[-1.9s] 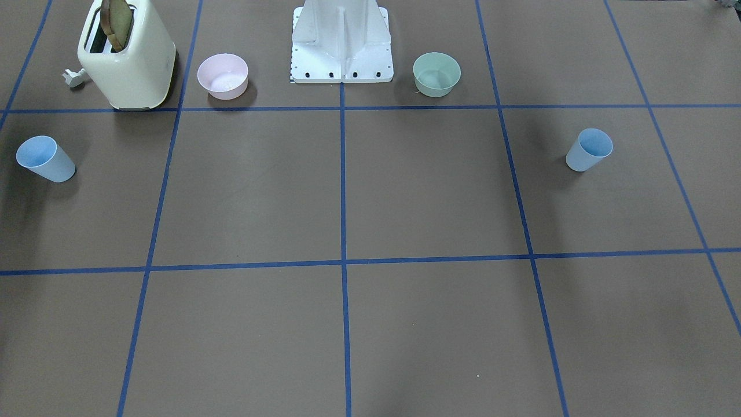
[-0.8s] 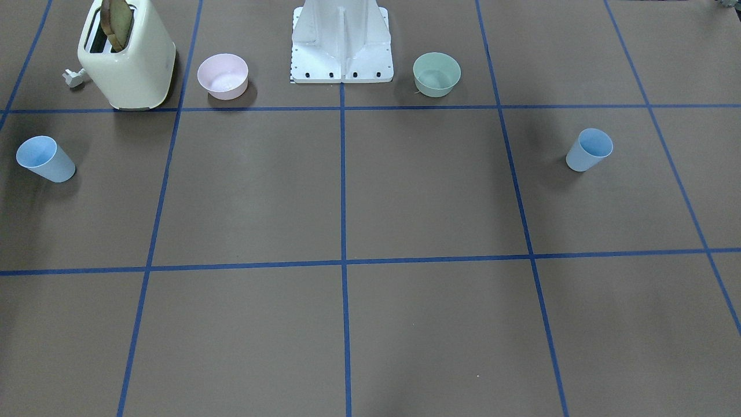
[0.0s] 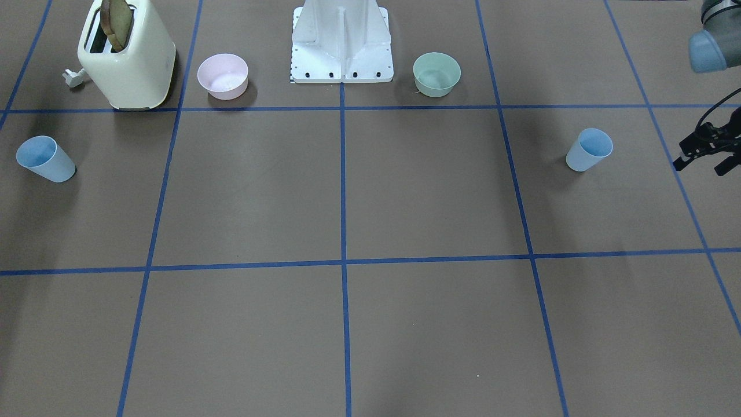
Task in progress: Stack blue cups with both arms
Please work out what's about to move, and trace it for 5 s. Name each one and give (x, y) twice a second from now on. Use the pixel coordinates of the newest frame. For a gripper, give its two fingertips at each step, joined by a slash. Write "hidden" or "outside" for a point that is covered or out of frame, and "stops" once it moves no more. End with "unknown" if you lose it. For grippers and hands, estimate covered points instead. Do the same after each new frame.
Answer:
light blue cup: (589, 151) (589, 151) (589, 151) (589, 151) (589, 151) (589, 151) (587, 151) (577, 151) (561, 153) (529, 155) (495, 156)
robot's left gripper: (719, 174)/(679, 168) (675, 159)/(639, 153) (650, 150)/(614, 144) (638, 149)/(602, 143) (634, 151)/(599, 144) (628, 151)/(594, 145) (618, 153)/(595, 149) (600, 153)/(597, 153) (579, 157)/(578, 157) (549, 158)/(547, 158) (513, 160)/(511, 160)
robot's right gripper: outside outside outside (0, 160)/outside (3, 160)/outside (4, 160)/outside (4, 160)/outside (5, 159)/outside (19, 158)/outside (33, 152)/outside (36, 147)/outside

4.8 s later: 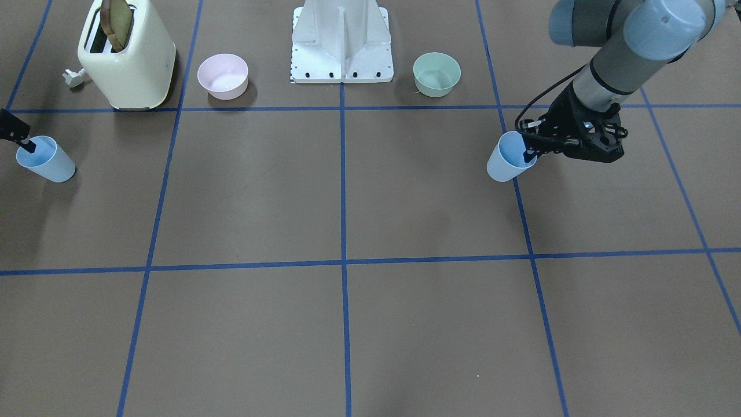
light blue cup: (511, 156) (472, 156) (434, 156) (399, 156) (373, 159) (347, 163) (341, 164) stops
light blue cup: (45, 159) (45, 159) (45, 159) (45, 164) (42, 183) (40, 203) (41, 213) (80, 203) (134, 185) (188, 168) (254, 154)
robot's left gripper: (529, 159)/(527, 159) (484, 161)/(482, 161) (437, 156)/(436, 156) (417, 153)/(416, 153) (383, 149)/(382, 149) (362, 159)/(361, 159) (359, 161)/(358, 161) (358, 162)/(354, 162) (389, 158)/(357, 154) (497, 179)/(454, 169) (647, 201)/(599, 188)
robot's right gripper: (35, 148)/outside (40, 146)/outside (44, 147)/(6, 154) (36, 158)/(30, 159) (31, 174)/(30, 175) (25, 202)/(24, 202) (24, 216)/(22, 216) (28, 212)/(26, 212) (77, 189)/(75, 189) (183, 165)/(182, 165) (255, 149)/(253, 149)

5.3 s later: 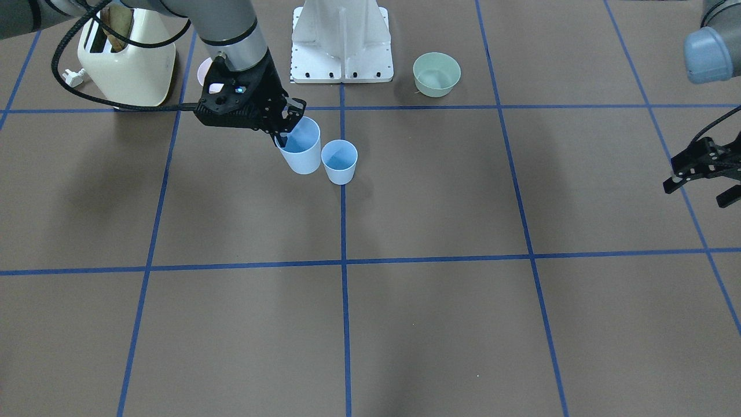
light blue cup: (300, 145) (314, 144) (329, 143) (339, 142) (338, 144) (338, 152) (338, 158) stops
robot's left gripper: (720, 203)/(670, 189) outside/(723, 178) outside/(738, 174) outside/(739, 175) outside/(739, 175) outside/(739, 176) outside/(739, 176) outside/(739, 176) outside outside outside
robot's right gripper: (286, 145)/(284, 145) (310, 147)/(309, 146) (322, 143)/(321, 143) (322, 142)/(320, 141) (322, 141)/(321, 141) (324, 143)/(319, 143) (338, 142)/(307, 140) (279, 164)/(229, 164) (88, 211)/(26, 217) outside outside

